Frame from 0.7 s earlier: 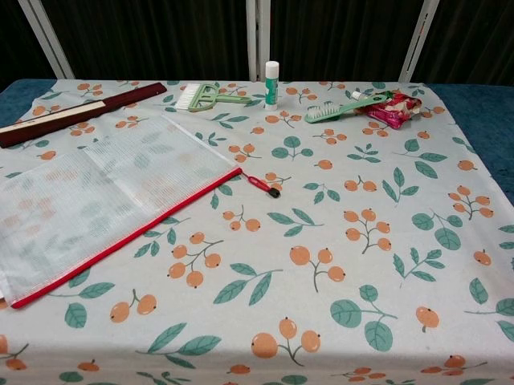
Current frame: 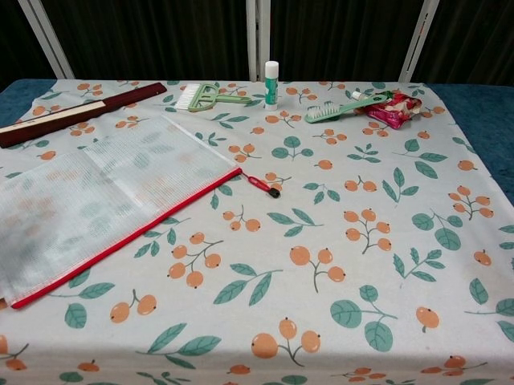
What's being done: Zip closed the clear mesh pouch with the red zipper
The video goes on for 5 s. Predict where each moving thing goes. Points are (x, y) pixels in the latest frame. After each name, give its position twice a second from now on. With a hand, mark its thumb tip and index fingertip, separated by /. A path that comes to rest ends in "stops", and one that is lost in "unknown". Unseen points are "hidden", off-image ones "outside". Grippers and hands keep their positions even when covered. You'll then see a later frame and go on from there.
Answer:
clear mesh pouch with red zipper: (96, 201) (96, 201) (96, 201) (96, 201) (96, 201) (96, 201) (95, 199) (85, 197) (62, 197) (46, 201) (42, 202)
left robot hand: outside (204, 140)/(225, 118) (236, 164)/(251, 149) (257, 183)/(265, 175) (255, 184)/(260, 178) (252, 183)/(253, 177) (244, 157)/(243, 151) (210, 112)/(203, 109) (147, 70)/(132, 73) (103, 66)/(86, 74) (87, 66)/(69, 77)
right robot hand: outside outside outside outside outside outside outside outside outside (230, 72)/(203, 25) (152, 105)/(117, 59)

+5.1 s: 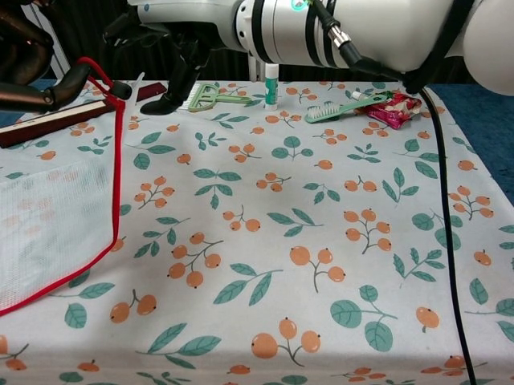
clear mesh pouch with red zipper: (42, 202) (40, 201) (66, 173) (105, 140) (143, 109) (190, 103) (221, 109) (241, 102) (232, 160) (246, 190) (259, 202)
left robot hand: (85, 66)/(67, 77) (70, 60)/(59, 64) (51, 67)/(41, 71) (46, 85)/(37, 85) (66, 122)/(59, 116) (79, 171)/(73, 164) (68, 190)/(64, 185) (57, 195)/(53, 190) (46, 174)/(47, 124) outside outside
right robot hand: (141, 110)/(108, 63) (127, 114)/(104, 80) (113, 81)/(100, 53) (107, 42)/(102, 19) (117, 20)/(117, 2) (169, 32)/(165, 15) (227, 28)/(219, 10) (267, 11)/(261, 2) (293, 93)/(291, 82) (381, 171)/(342, 117) (443, 213)/(376, 128)

